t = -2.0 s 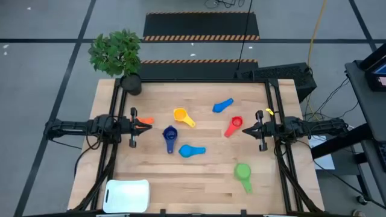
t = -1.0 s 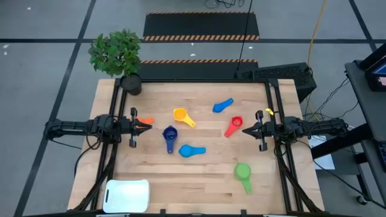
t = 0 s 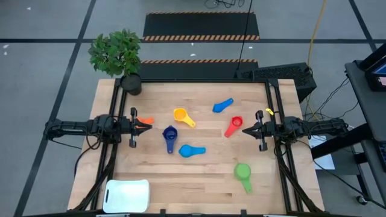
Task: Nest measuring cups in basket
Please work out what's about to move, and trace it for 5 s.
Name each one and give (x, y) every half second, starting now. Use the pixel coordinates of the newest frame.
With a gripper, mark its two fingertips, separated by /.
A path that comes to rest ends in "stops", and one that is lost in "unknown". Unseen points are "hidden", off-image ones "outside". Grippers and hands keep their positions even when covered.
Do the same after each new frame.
robot's left gripper: (153, 127)/(152, 128) (152, 127)/(152, 128) (152, 127)/(152, 128) (152, 127)/(152, 128) (152, 126)/(152, 128) (151, 124)/(151, 125) (147, 121)/(147, 122) (146, 117)/(146, 118) (160, 115)/(161, 117) (163, 109)/(164, 110) (157, 110)/(157, 111)
robot's right gripper: (241, 133)/(241, 133) (241, 133)/(241, 133) (241, 133)/(241, 133) (241, 133)/(241, 133) (241, 133)/(241, 133) (241, 133)/(241, 133) (241, 133)/(241, 133) (241, 129)/(241, 129) (246, 113)/(246, 113) (245, 113)/(245, 113) (241, 116)/(241, 116)

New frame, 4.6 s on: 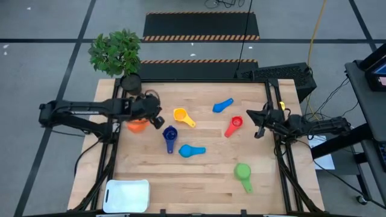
orange measuring cup: (139, 124) (139, 124) (139, 124) (139, 124) (139, 124) (139, 124) (138, 120) hidden (157, 122) (167, 126) (177, 131)
robot's left gripper: (161, 108)/(161, 108) (154, 112)/(155, 113) (150, 114)/(152, 118) (147, 115)/(152, 122) (148, 115)/(152, 122) (149, 116)/(152, 123) (152, 119)/(152, 119) (156, 119)/(156, 119) (172, 122)/(172, 122) (180, 134)/(180, 135) (192, 142)/(192, 142)
robot's right gripper: (245, 113)/(245, 113) (240, 117)/(240, 117) (239, 119)/(239, 119) (238, 119)/(238, 119) (238, 119)/(238, 119) (237, 120)/(237, 120) (237, 118)/(237, 118) (237, 120)/(237, 120) (234, 115)/(234, 115) (205, 142)/(205, 142) (195, 143)/(196, 141)

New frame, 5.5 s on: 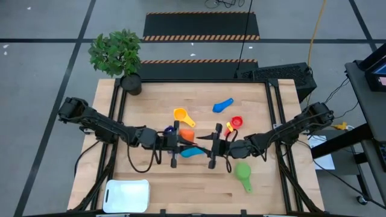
orange measuring cup: (187, 136) (188, 135) (189, 134) (197, 132) (210, 126) (214, 129) (212, 134) (207, 134) (206, 134) (206, 134) (190, 143)
robot's left gripper: (198, 145)/(198, 145) (198, 144)/(198, 144) (198, 141)/(198, 145) (190, 136)/(191, 146) (186, 137)/(187, 147) (187, 132)/(188, 141) (192, 131)/(192, 141) (191, 135)/(190, 144) (192, 135)/(191, 141) (191, 139)/(191, 140) (181, 141)/(181, 141)
robot's right gripper: (194, 146)/(195, 139) (193, 145)/(193, 143) (193, 144)/(193, 144) (202, 141)/(202, 141) (217, 134)/(217, 134) (226, 137)/(226, 137) (226, 142)/(226, 142) (220, 141)/(220, 141) (219, 141)/(219, 141) (218, 141)/(218, 141) (218, 145)/(217, 138)

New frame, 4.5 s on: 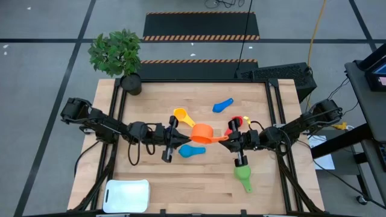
orange measuring cup: (206, 134) (190, 143) (172, 158) (156, 186) (143, 201) (138, 200) (134, 197) (138, 190) (140, 187) stops
robot's left gripper: (191, 139)/(191, 140) (181, 141)/(181, 141) (155, 160)/(155, 160) (140, 186)/(140, 186) (126, 200)/(126, 200) (121, 198)/(121, 198) (120, 193)/(120, 193) (123, 188)/(123, 188) (124, 187)/(124, 187) (127, 184)/(127, 184) (127, 184)/(127, 184)
robot's right gripper: (218, 141)/(218, 141) (218, 145)/(217, 138) (228, 135)/(229, 127) (235, 136)/(235, 127) (229, 147)/(228, 138) (202, 166)/(202, 157) (174, 191)/(174, 185) (164, 191)/(164, 191) (160, 193)/(160, 195) (157, 192)/(157, 195) (157, 193)/(157, 194)

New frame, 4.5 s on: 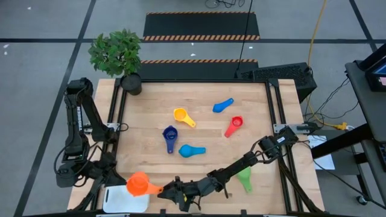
orange measuring cup: (142, 184) (142, 186) (142, 187) (142, 189) (141, 190) (141, 192) (143, 194) (136, 203) (130, 196) (129, 190) (130, 188)
robot's left gripper: (127, 184)/(127, 184) (127, 184)/(127, 184) (127, 187)/(127, 188) (127, 188)/(127, 188) (127, 188)/(126, 189) (127, 189)/(122, 196) (127, 177)/(122, 186) (129, 173)/(124, 183) (138, 188)/(133, 199) (141, 188)/(140, 198) (137, 181)/(139, 191)
robot's right gripper: (157, 192)/(157, 195) (157, 193)/(157, 194) (157, 191)/(157, 194) (157, 193)/(157, 194) (157, 193)/(157, 193) (157, 196)/(157, 196) (153, 192)/(153, 192) (148, 197)/(148, 197) (141, 190)/(141, 190) (140, 185)/(140, 185) (141, 182)/(141, 182)

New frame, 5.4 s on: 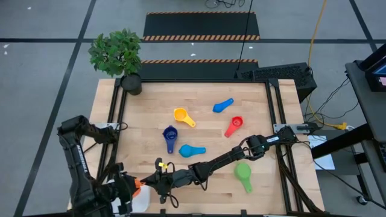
orange measuring cup: (131, 188) (130, 188) (128, 190) (125, 191) (123, 193) (125, 193) (126, 189) hidden hidden hidden hidden
robot's left gripper: (136, 177)/(139, 187) (137, 182)/(138, 183) (132, 187)/(132, 188) (126, 187)/(126, 187) (132, 182)/(132, 182) (133, 181)/(133, 182) (136, 179)/(136, 179) (137, 174)/(137, 174) (141, 169)/(141, 169) (144, 166)/(144, 166) (146, 164)/(146, 165)
robot's right gripper: (141, 182)/(141, 182) (141, 182)/(141, 182) (150, 178)/(148, 173) (171, 169)/(170, 163) (180, 160)/(180, 153) (184, 146)/(185, 139) (185, 142)/(186, 136) (162, 153)/(163, 146) (159, 165)/(159, 158) (158, 170)/(157, 163) (156, 171)/(156, 164)

